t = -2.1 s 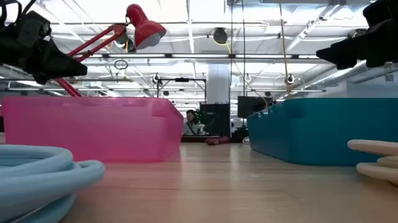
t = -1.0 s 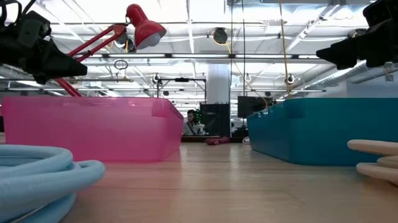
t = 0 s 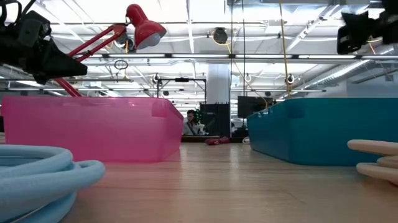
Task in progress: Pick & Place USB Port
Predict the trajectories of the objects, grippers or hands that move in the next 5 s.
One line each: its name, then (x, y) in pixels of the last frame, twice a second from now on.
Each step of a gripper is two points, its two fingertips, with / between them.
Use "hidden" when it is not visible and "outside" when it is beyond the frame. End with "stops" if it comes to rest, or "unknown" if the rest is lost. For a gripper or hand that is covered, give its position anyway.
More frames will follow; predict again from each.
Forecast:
white coiled USB cable: (252, 141) (252, 141) (252, 141) (252, 141) (252, 141) (252, 141) (252, 141) (252, 141) (252, 141) (251, 141) (243, 118)
robot's left gripper: (88, 72)/(89, 69) (89, 58)/(91, 52) (78, 25)/(76, 18) outside outside outside outside outside outside outside outside
robot's right gripper: outside/(338, 12) outside (325, 19)/(322, 37) (322, 20)/(320, 39) outside (260, 60)/(268, 61) (247, 109)/(255, 109) (250, 136)/(256, 134) (251, 139)/(259, 136) (269, 159)/(277, 157) (247, 121)/(247, 121)

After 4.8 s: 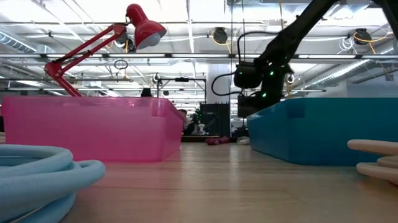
white coiled USB cable: (249, 141) (234, 85) hidden hidden (122, 24) (129, 68) (140, 76) (142, 77) hidden hidden hidden
robot's left gripper: outside outside outside outside outside outside outside outside outside outside (107, 6)/(111, 2)
robot's right gripper: (264, 147)/(265, 147) (235, 89)/(236, 90) outside outside (137, 54)/(137, 54) (136, 76)/(136, 75) (153, 87)/(152, 87) (152, 85)/(151, 84) (141, 84)/(134, 79) (133, 43)/(136, 39) outside

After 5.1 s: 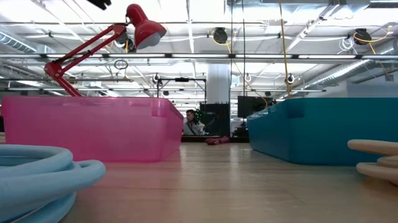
robot's left gripper: (108, 13)/(112, 10) (127, 50)/(131, 49) (199, 87)/(205, 80) (210, 105)/(221, 100) (207, 129)/(219, 128) (212, 129)/(224, 128) (210, 132)/(223, 132) (211, 134)/(225, 132) (204, 134)/(217, 133) (191, 23)/(200, 13) outside
robot's right gripper: outside outside outside outside outside outside outside outside outside outside (212, 99)/(219, 100)

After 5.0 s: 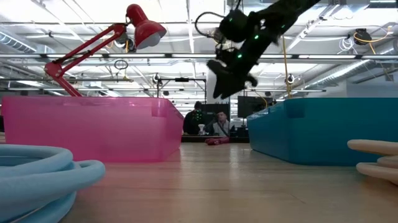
red coiled USB cable: (217, 141) (217, 141) (217, 141) (216, 141) (212, 142) (209, 144) (216, 144) stops
robot's right gripper: (212, 99)/(219, 100) (196, 112)/(196, 112) (213, 129)/(213, 129) (218, 146)/(218, 146) (222, 154)/(222, 154) (215, 148)/(215, 148) (205, 100)/(205, 101) (227, 116)/(220, 110) (232, 134)/(224, 129) (224, 134)/(216, 129) (221, 145)/(215, 141)

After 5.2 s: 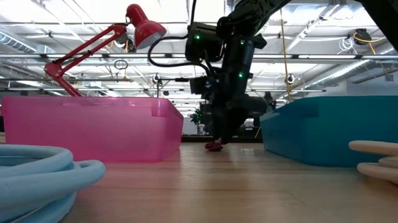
robot's right gripper: (220, 144)/(215, 140) (218, 146)/(213, 142) (211, 150)/(211, 149) (206, 126)/(206, 126) (210, 127)/(216, 128) (183, 117)/(197, 124) (155, 90)/(166, 103) (138, 52)/(144, 70) outside (195, 73)/(205, 81) (204, 125)/(218, 129)

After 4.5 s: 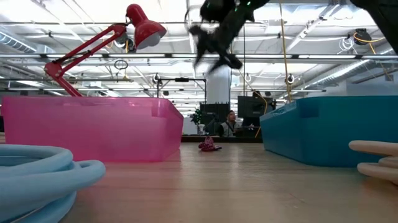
red coiled USB cable: (210, 145) (209, 145) (209, 145) (216, 145) (224, 127) (185, 23) (164, 23) (147, 50) (139, 55) (134, 57) (126, 63)
robot's right gripper: (195, 73)/(205, 81) (204, 125)/(218, 129) (197, 140)/(212, 143) (214, 156)/(219, 156) (214, 129)/(214, 129) (170, 13)/(170, 14) (148, 34)/(148, 34) (134, 40)/(134, 40) (127, 48)/(127, 48) (121, 47)/(121, 47) (121, 48)/(122, 49)

